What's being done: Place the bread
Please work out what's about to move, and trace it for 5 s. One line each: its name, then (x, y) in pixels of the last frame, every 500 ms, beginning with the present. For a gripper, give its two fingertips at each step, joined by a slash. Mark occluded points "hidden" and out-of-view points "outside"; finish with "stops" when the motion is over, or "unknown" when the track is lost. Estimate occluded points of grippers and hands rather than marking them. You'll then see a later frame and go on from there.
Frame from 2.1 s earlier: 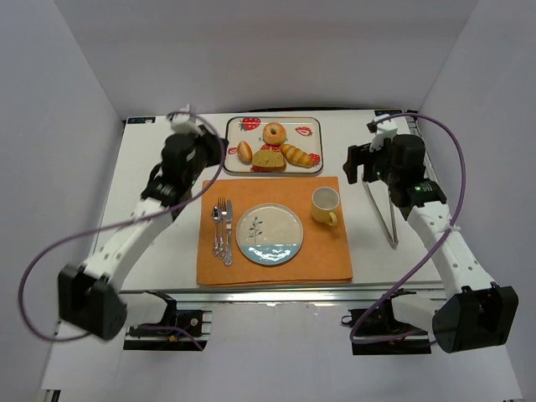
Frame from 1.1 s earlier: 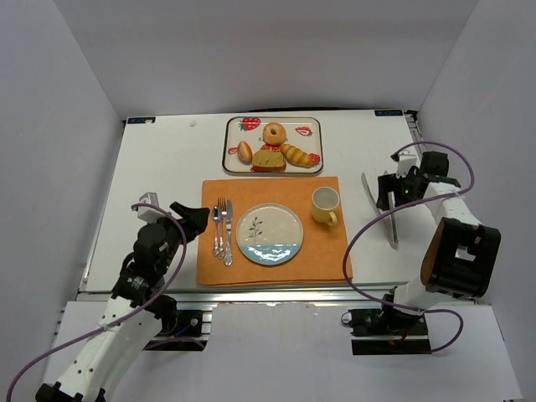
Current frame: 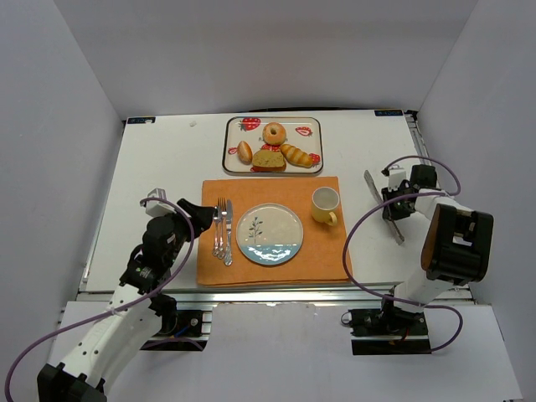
metal tongs: (384, 206) (351, 175) (308, 171) (297, 168) (299, 168) (298, 175) (297, 198) (306, 232) (301, 225) (281, 173) (269, 151)
bread slice: (269, 161) (269, 161) (269, 161) (269, 160) (269, 160) (266, 165) (262, 188) (268, 226) stops
robot's right gripper: (385, 215)/(388, 215) (352, 168)/(358, 162) (316, 174)/(320, 166) (303, 174)/(305, 166) (303, 175)/(306, 166) (305, 170)/(305, 168) (307, 167)/(308, 165) (318, 226)/(318, 224) (318, 239)/(319, 229) (301, 204)/(304, 196) (273, 161)/(282, 157)

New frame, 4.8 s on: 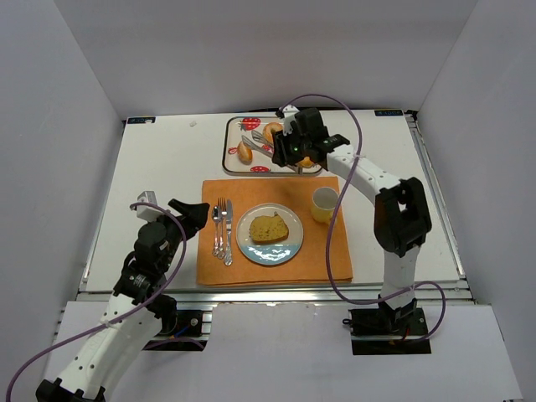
metal tongs: (271, 151) (268, 151) (265, 156) (265, 160) (265, 163) (265, 165) (265, 165) (273, 173) (290, 200) (309, 238) (313, 251)
small oval bread roll: (245, 152) (245, 152) (244, 153) (244, 153) (243, 153) (241, 155) (239, 154) (237, 162) (243, 192) (266, 236) (274, 250)
robot's right gripper: (273, 160)/(282, 156) (270, 160)/(280, 156) (269, 165)/(279, 161) (267, 169)/(278, 167) (268, 174)/(277, 172) (268, 175)/(272, 174) (270, 173)/(273, 172) (277, 172)/(280, 170) (307, 213)/(308, 209) (331, 248)/(331, 243) (331, 252)/(330, 247)

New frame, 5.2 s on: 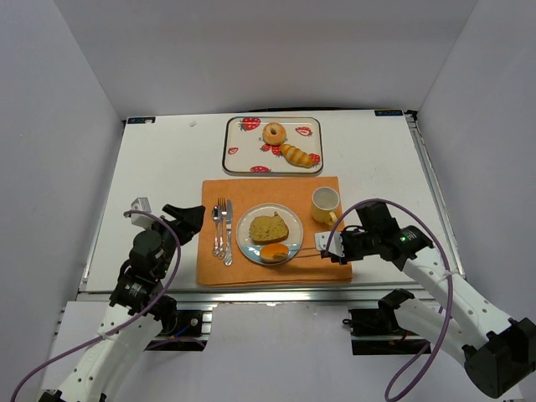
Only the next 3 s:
metal tongs: (313, 252) (312, 253) (309, 250) (309, 227) (326, 195) (381, 189) (376, 195)
robot's left gripper: (188, 216)/(202, 206) (188, 216)/(202, 206) (189, 216)/(203, 206) (190, 216)/(203, 206) (204, 210)/(204, 210) (219, 222)/(236, 216) (243, 229)/(253, 229)
robot's right gripper: (331, 253)/(330, 245) (331, 255)/(329, 243) (328, 251)/(326, 239) (325, 245)/(324, 237) (347, 174)/(350, 173) (377, 200)/(386, 200) (377, 197)/(401, 193)

